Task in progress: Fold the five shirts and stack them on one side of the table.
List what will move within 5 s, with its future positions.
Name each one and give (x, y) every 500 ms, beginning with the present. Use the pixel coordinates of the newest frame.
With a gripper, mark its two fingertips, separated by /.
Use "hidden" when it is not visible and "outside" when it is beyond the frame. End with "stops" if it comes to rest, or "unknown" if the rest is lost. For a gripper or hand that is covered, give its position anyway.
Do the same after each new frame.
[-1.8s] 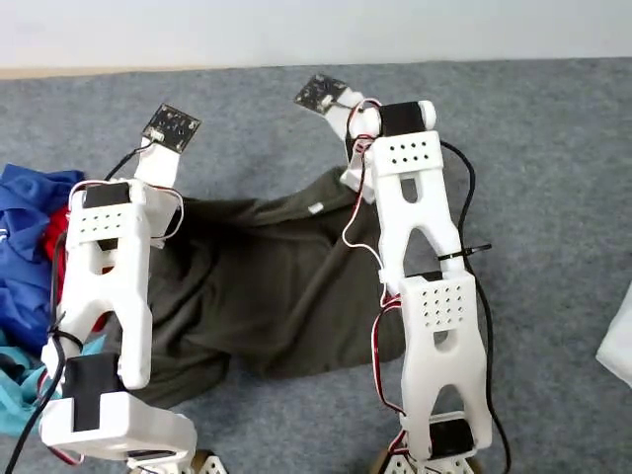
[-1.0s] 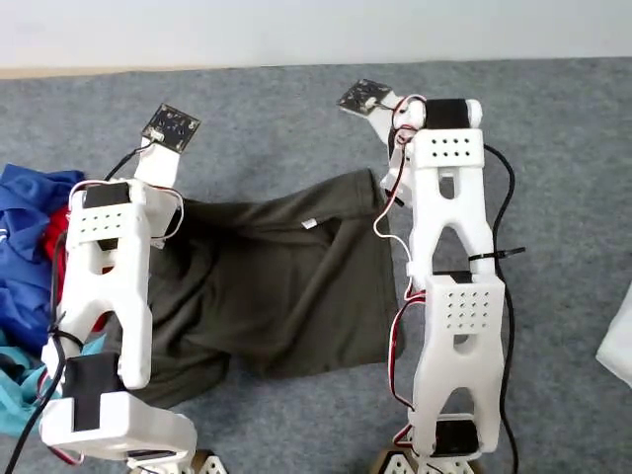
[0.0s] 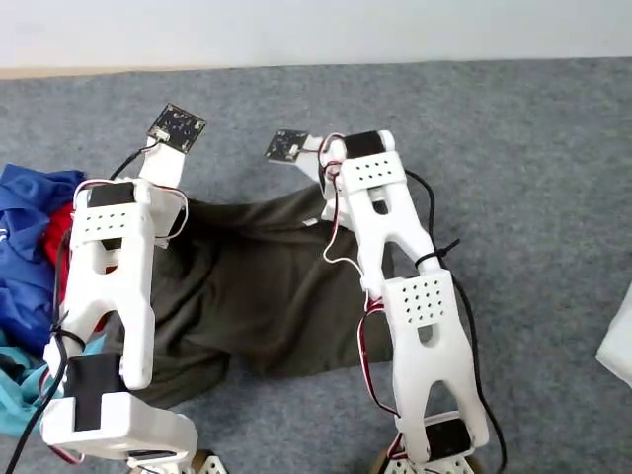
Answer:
dark olive T-shirt: (249, 291) (247, 287) (247, 285) (247, 279) (247, 270) (249, 270) (250, 274) (251, 270) (236, 238) (229, 224) (238, 245)
left gripper: (166, 235)/(177, 238) (166, 235)/(177, 238) (166, 235)/(177, 238) (168, 222)/(179, 225) (172, 201)/(183, 204) (183, 194)/(194, 199) (192, 205)/(202, 210) (193, 207)/(203, 212) (150, 137)/(163, 140) (125, 101)/(141, 104) (144, 145)/(159, 148)
right gripper: (343, 226)/(350, 208) (355, 210)/(360, 199) (355, 209)/(360, 200) (359, 197)/(364, 188) (371, 171)/(376, 162) (373, 177)/(379, 169) (370, 195)/(376, 187) (376, 166)/(382, 157) (442, 135)/(450, 126) (483, 130)/(493, 122) (464, 163)/(475, 155)

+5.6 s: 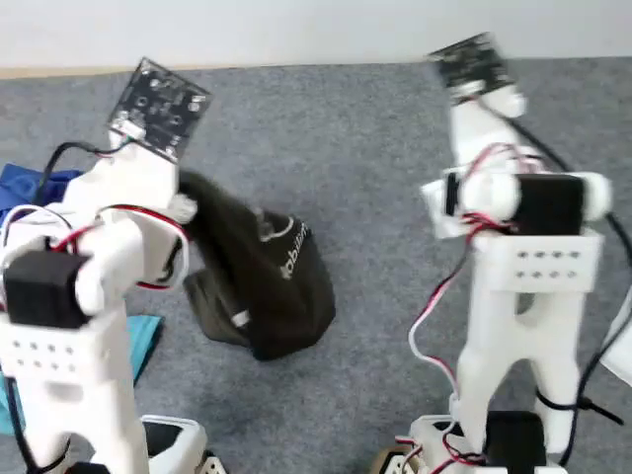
dark olive T-shirt: (250, 271) (236, 292) (220, 295) (217, 296) (217, 297) (217, 297) (217, 297) (216, 288) (212, 279) stops
left gripper: (166, 197)/(181, 201) (121, 316)/(133, 317) (107, 331)/(119, 328) stops
right gripper: (441, 201)/(453, 196) (334, 277)/(342, 265) (284, 334)/(284, 309) (273, 357)/(272, 336) (296, 326)/(293, 302) (288, 311)/(284, 289) (263, 327)/(262, 315) (270, 293)/(273, 284) (266, 257)/(271, 248) (265, 243)/(275, 216) (289, 296)/(287, 266)

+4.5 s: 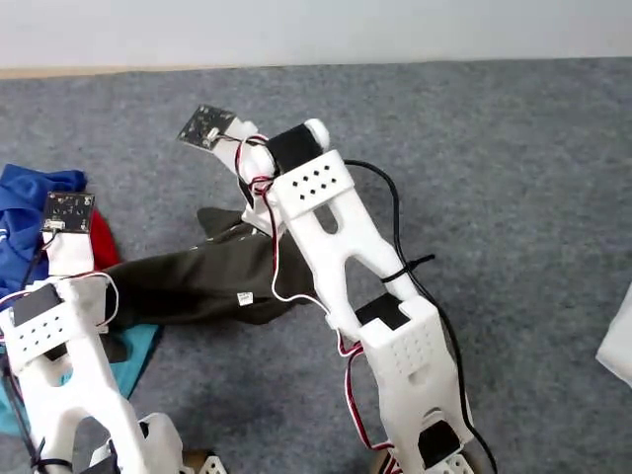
dark olive T-shirt: (211, 278) (211, 279) (214, 279) (214, 279) (213, 277) (212, 273) (213, 278) (214, 282) (221, 285) (226, 289) (226, 289)
right gripper: (265, 243)/(275, 216) (289, 296)/(287, 266) (289, 313)/(285, 288) (283, 306)/(283, 291) (281, 286)/(283, 277) (282, 267)/(284, 257) (284, 268)/(285, 258) (285, 269)/(286, 259) (293, 262)/(294, 249) (292, 273)/(291, 251) (288, 276)/(287, 256)

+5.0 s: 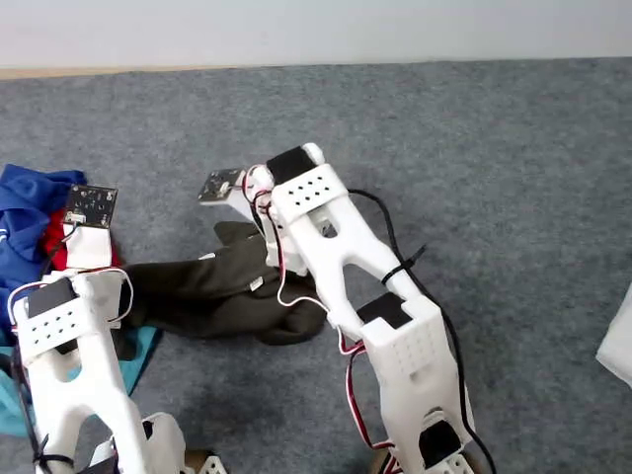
dark olive T-shirt: (226, 289) (226, 289) (226, 289) (222, 261) (228, 269) (231, 274) (231, 275) (234, 260) (244, 242) (263, 214) (301, 156)
left gripper: (115, 330)/(126, 330) (115, 330)/(126, 330) (115, 330)/(126, 330) (89, 257)/(101, 257) (108, 261)/(120, 262) (111, 266)/(123, 267) (112, 267)/(123, 268) (112, 267)/(123, 268) (135, 229)/(146, 226) (168, 158)/(180, 152) (138, 57)/(159, 61)
right gripper: (288, 276)/(287, 256) (293, 277)/(293, 266) (303, 263)/(304, 253) (301, 204)/(306, 195) (306, 221)/(311, 211) (307, 225)/(311, 215) (302, 229)/(306, 219) (327, 196)/(333, 186) (339, 171)/(346, 161) (350, 146)/(358, 136) (473, 90)/(495, 82)

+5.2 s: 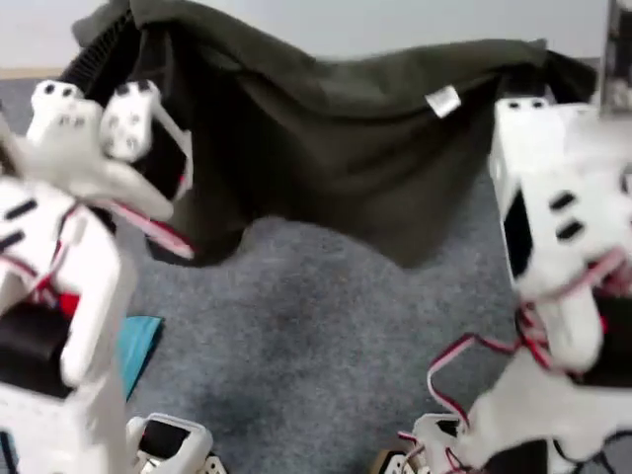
dark olive T-shirt: (316, 133) (308, 185) (301, 236) (297, 273) (301, 265) (305, 224) (316, 222) (320, 211) (318, 240) (318, 265) (316, 269)
left gripper: (126, 17)/(151, 25) (90, 76)/(117, 84) (54, 135)/(82, 143) (40, 176)/(68, 185) (69, 157)/(94, 167) (115, 97)/(136, 107) (153, 109)/(170, 118) (162, 84)/(179, 95) (157, 154)/(173, 158) (194, 210)/(208, 212) (227, 215)/(239, 216)
right gripper: (522, 67)/(549, 60) (537, 146)/(568, 136) (552, 225)/(586, 211) (553, 276)/(588, 262) (534, 252)/(565, 240) (518, 188)/(543, 177) (513, 177)/(535, 169) (516, 165)/(538, 157) (510, 202)/(530, 196) (486, 253)/(503, 249) (474, 272)/(489, 269)

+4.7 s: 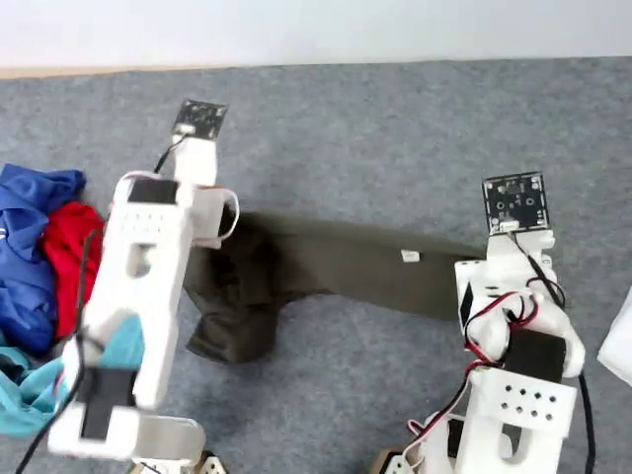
dark olive T-shirt: (318, 274) (315, 266) (312, 258) (312, 264) (312, 268) (311, 272) (311, 274) (312, 265) (312, 255) (320, 239) (340, 210)
left gripper: (213, 229)/(226, 230) (236, 205)/(248, 206) (209, 182)/(236, 179) (185, 197)/(221, 193) (198, 206)/(231, 207) (212, 216)/(240, 222) (224, 218)/(248, 229) (226, 194)/(246, 201) (228, 170)/(244, 174) (214, 131)/(229, 133) (178, 72)/(195, 74)
right gripper: (475, 274)/(490, 271) (474, 272)/(489, 269) (477, 272)/(492, 269) (478, 272)/(493, 269) (479, 271)/(493, 268) (479, 271)/(494, 268) (481, 269)/(496, 266) (484, 259)/(500, 256) (488, 250)/(505, 246) (513, 223)/(534, 221) (570, 172)/(599, 175)

